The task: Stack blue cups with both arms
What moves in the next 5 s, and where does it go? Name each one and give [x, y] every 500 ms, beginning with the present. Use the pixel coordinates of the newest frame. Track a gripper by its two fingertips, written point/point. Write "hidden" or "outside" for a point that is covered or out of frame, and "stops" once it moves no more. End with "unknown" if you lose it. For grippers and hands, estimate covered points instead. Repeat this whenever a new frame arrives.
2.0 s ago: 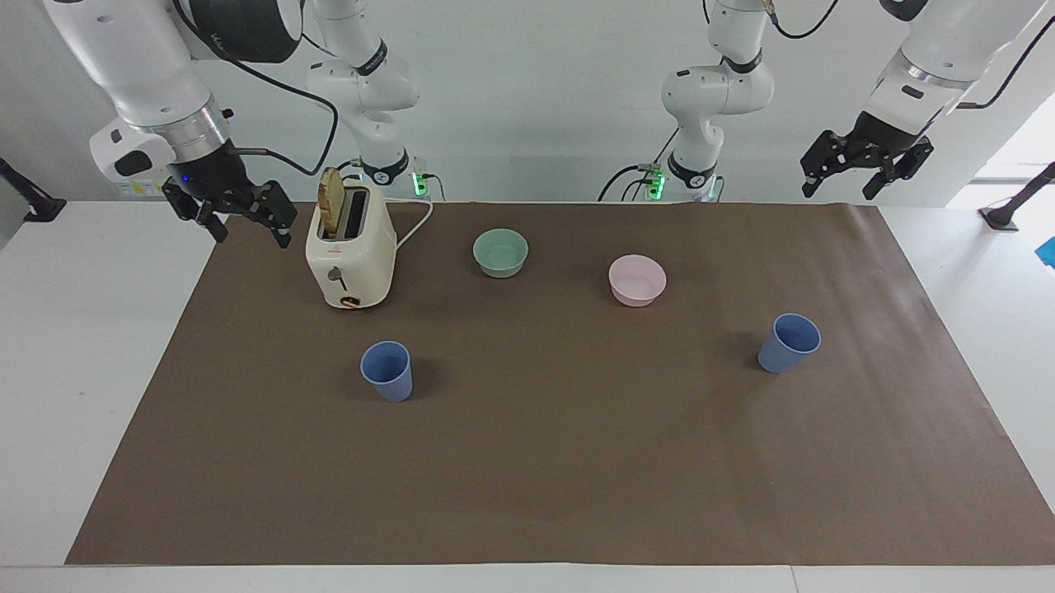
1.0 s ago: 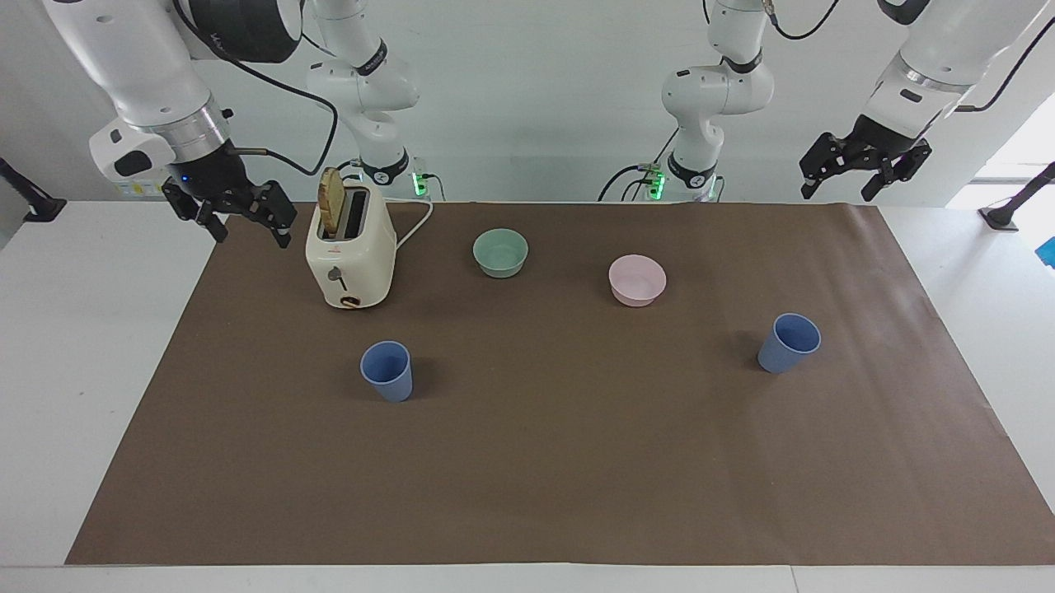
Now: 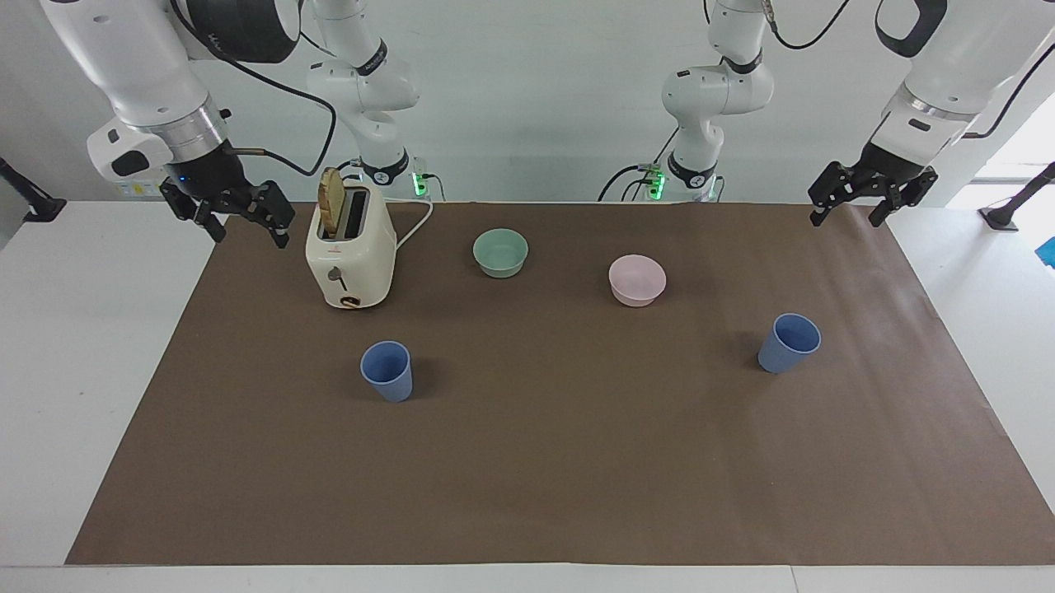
blue cup: [790, 343] [790, 343] [790, 343] [790, 343] [790, 343] [790, 343] [790, 343] [794, 350] [719, 348] [642, 344] [596, 344]
robot's left gripper: [818, 221]/[873, 221] [836, 277]/[887, 273] [832, 311]/[878, 305] [816, 338]/[859, 331] [806, 346]/[846, 340] [806, 348]/[838, 344] [810, 348]/[833, 345] [822, 348]/[825, 348] [741, 345]/[743, 345] [642, 332]/[644, 331] [609, 337]/[611, 336]

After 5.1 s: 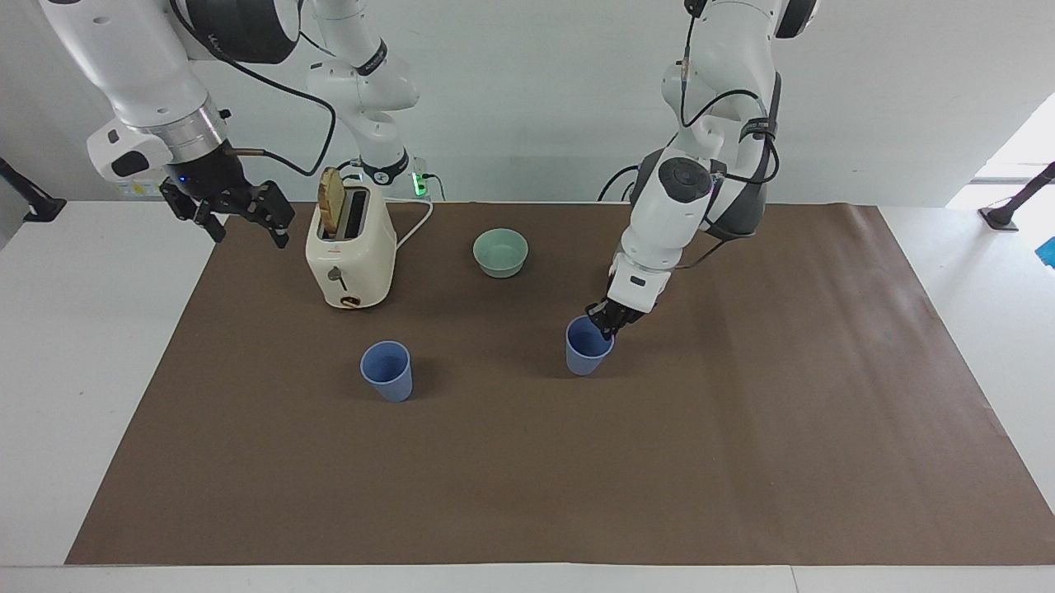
robot's left gripper: [607, 338]/[609, 338] [597, 338]/[599, 337] [598, 338]/[600, 337] [597, 339]/[604, 338] [597, 342]/[635, 332] [683, 317]/[730, 311] [752, 288]/[803, 289] [783, 251]/[837, 253] [796, 212]/[854, 213] [800, 196]/[858, 197] [800, 190]/[859, 191]
robot's right gripper: [223, 238]/[281, 244] [223, 238]/[282, 244] [223, 238]/[282, 244] [223, 238]/[282, 244] [230, 245]/[287, 249] [277, 313]/[332, 315] [299, 350]/[352, 348] [324, 359]/[375, 355] [329, 373]/[379, 368] [346, 379]/[371, 376] [360, 378]/[362, 378]

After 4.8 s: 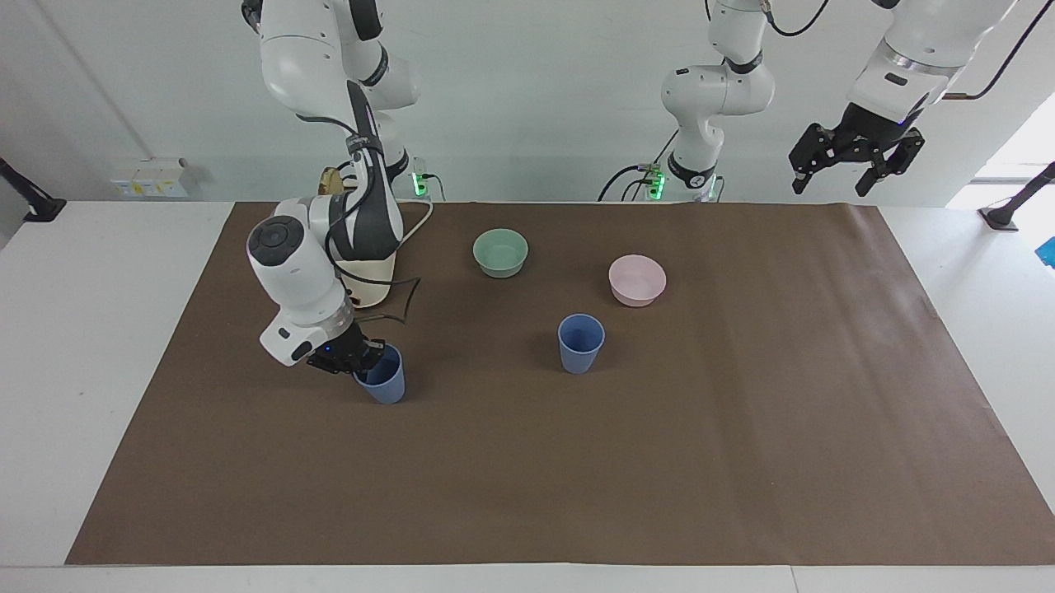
blue cup: [381, 372] [382, 371] [455, 344] [518, 319] [568, 292] [578, 296] [580, 306] [579, 310] [582, 310] [579, 331] [584, 334]
robot's right gripper: [360, 378]/[363, 378] [361, 375]/[363, 375] [427, 347]/[429, 347] [497, 319]/[500, 319] [546, 293]/[548, 292] [558, 294]/[561, 294] [556, 307]/[559, 307] [557, 313]/[560, 312] [558, 312]/[561, 312] [550, 316]/[558, 315] [528, 317]/[574, 310]

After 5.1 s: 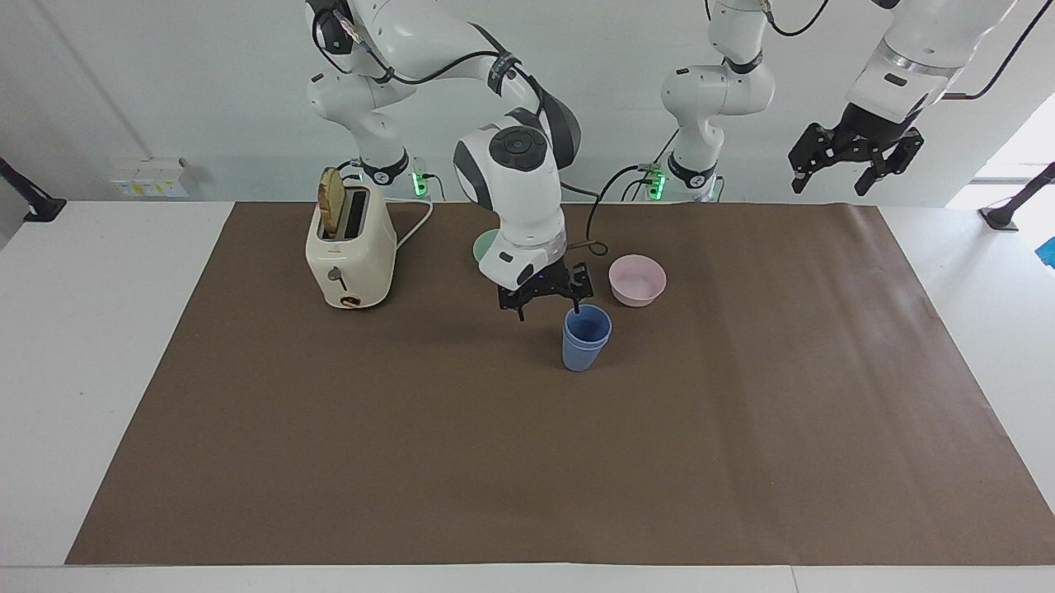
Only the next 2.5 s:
robot's right gripper: [523, 318]/[573, 311] [443, 346]/[495, 336] [344, 322]/[400, 315] [257, 286]/[316, 285] [219, 252]/[279, 255] [214, 245]/[274, 248]

